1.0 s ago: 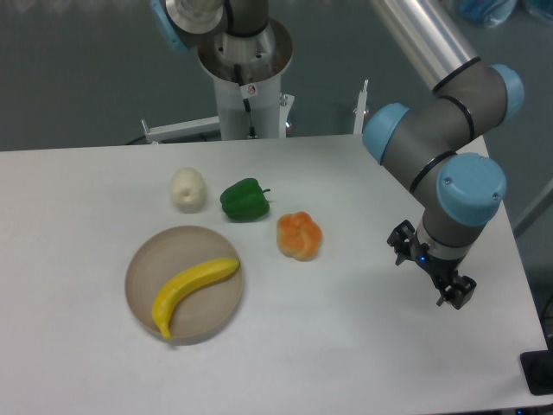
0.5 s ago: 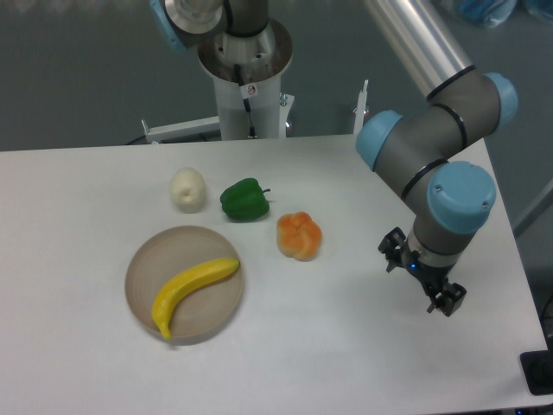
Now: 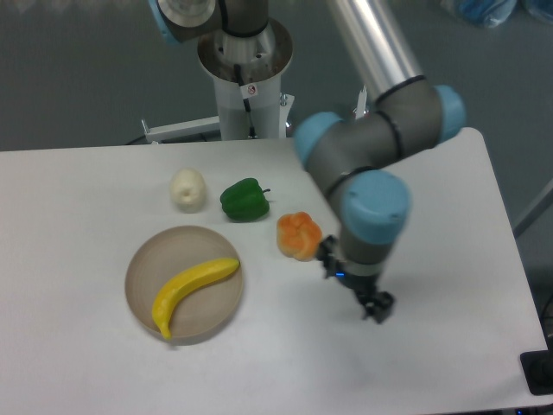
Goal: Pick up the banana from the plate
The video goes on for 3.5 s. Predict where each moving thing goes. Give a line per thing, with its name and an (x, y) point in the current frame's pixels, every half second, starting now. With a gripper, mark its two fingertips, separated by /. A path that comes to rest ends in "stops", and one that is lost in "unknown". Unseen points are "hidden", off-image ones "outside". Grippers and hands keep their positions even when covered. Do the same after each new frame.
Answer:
yellow banana: (188, 288) (188, 288) (188, 288) (188, 288) (192, 290) (197, 294) (278, 303) (367, 305)
gripper: (366, 314)/(331, 277) (241, 303)/(209, 269) (204, 289)/(176, 257) (200, 289)/(174, 257) (192, 283)/(184, 274) (192, 288)/(188, 284) (288, 301)/(282, 297) (388, 294)/(382, 290)

